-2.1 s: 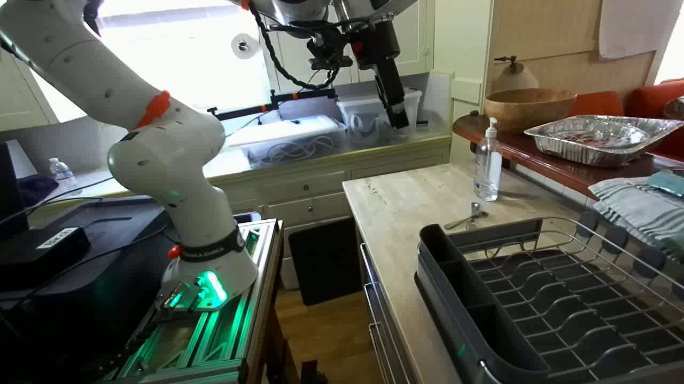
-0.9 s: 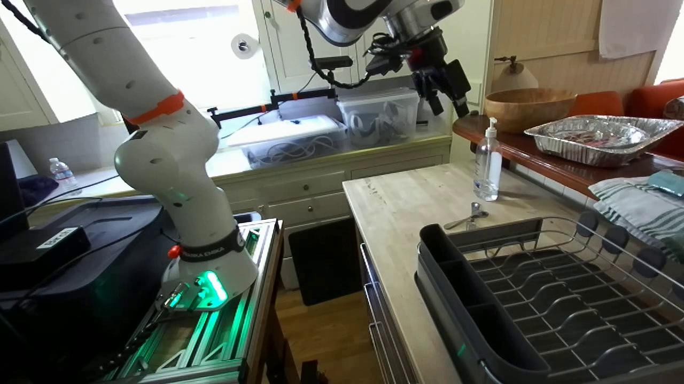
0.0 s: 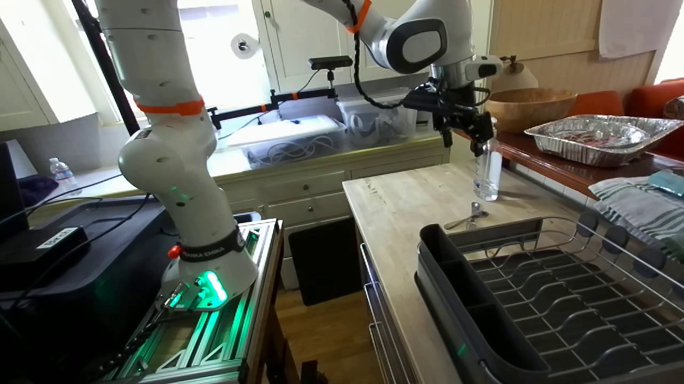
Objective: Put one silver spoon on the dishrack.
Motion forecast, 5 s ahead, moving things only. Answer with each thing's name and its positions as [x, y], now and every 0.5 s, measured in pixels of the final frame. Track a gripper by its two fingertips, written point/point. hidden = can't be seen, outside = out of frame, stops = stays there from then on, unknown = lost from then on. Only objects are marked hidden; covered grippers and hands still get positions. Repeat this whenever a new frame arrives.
gripper: [479, 155]/[450, 147] [475, 158]/[448, 149] [462, 182]/[440, 168] [475, 203]/[454, 187] [482, 212]/[460, 196] [483, 219]/[460, 204] [477, 220]/[463, 211] [476, 219]/[468, 214] [475, 218]/[471, 215] [476, 215]/[475, 214] [481, 206]/[479, 206]

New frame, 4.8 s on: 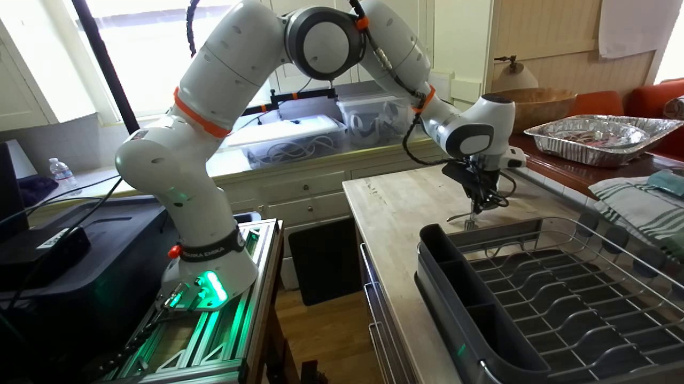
silver spoon: [470, 213] [474, 202] [475, 198] [476, 192] [474, 188] [477, 190] [485, 189] [486, 183] [465, 180] [440, 181] [441, 184]
gripper: [478, 212]/[476, 212] [483, 200]/[481, 200] [483, 197]/[482, 196] [482, 191]/[481, 190] [476, 188]/[475, 187] [479, 191]/[478, 190] [488, 189]/[487, 188] [490, 185]/[489, 184] [466, 180]/[466, 179] [441, 183]/[441, 182] [440, 188]/[441, 186]

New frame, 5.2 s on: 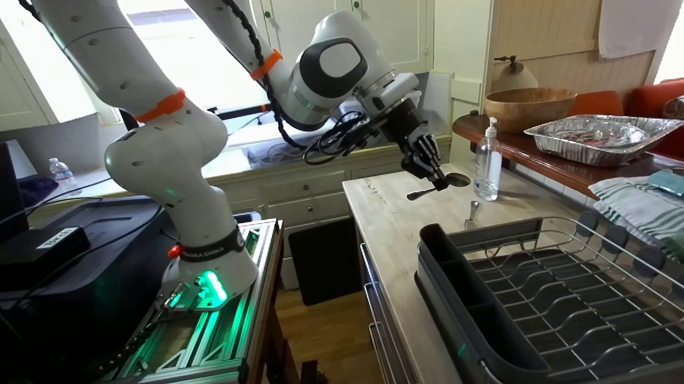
silver spoon: [441, 186] [450, 188] [454, 197] [461, 207] [469, 217] [476, 220] [477, 218] [469, 217] [465, 217] [461, 218] [457, 219]
gripper: [443, 189]/[444, 188] [453, 190]/[453, 189] [455, 200]/[456, 199] [462, 211]/[463, 209] [470, 221]/[471, 220] [476, 224]/[477, 223] [479, 222]/[480, 221] [470, 219]/[471, 218] [468, 220]/[468, 220] [466, 219]/[466, 218] [461, 219]/[461, 219]

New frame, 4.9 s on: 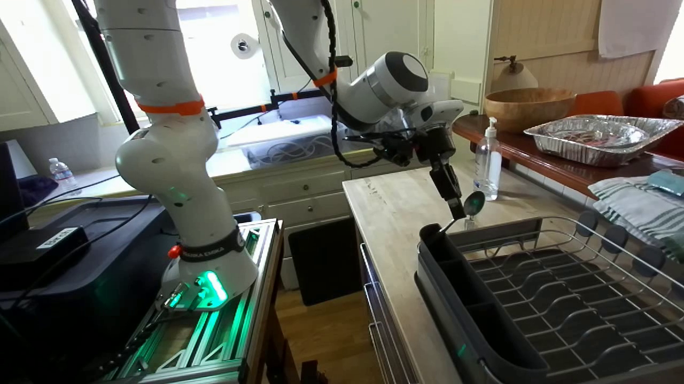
silver spoon: [457, 219] [455, 222] [452, 225] [448, 227] [441, 227] stops
gripper: [461, 218]/[462, 218] [457, 219]/[458, 219] [453, 222]/[453, 222] [451, 224]/[452, 224] [444, 223]/[450, 222] [438, 218]/[450, 214] [441, 216]/[453, 211] [441, 209]/[452, 202] [441, 214]/[445, 210] [431, 222]/[431, 222] [434, 226]/[434, 226]

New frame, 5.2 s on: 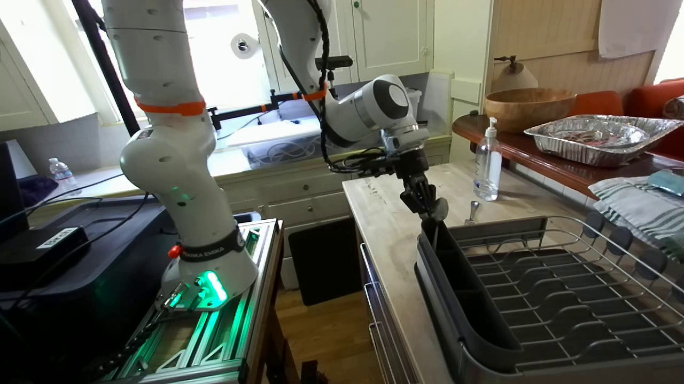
gripper: [431, 228]/[431, 228] [419, 234]/[419, 234] [418, 238]/[418, 238] [418, 235]/[419, 235] [426, 223]/[426, 223] [446, 214]/[446, 214] [443, 225]/[443, 225] [439, 226]/[439, 226] [433, 228]/[433, 228] [430, 235]/[430, 235] [425, 240]/[425, 240]

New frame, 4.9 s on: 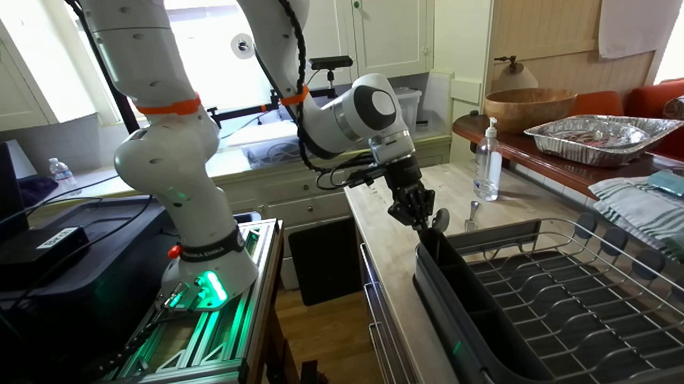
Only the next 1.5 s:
gripper: [426, 239]/[426, 239] [421, 244]/[422, 244] [425, 230]/[425, 230] [425, 200]/[426, 194]

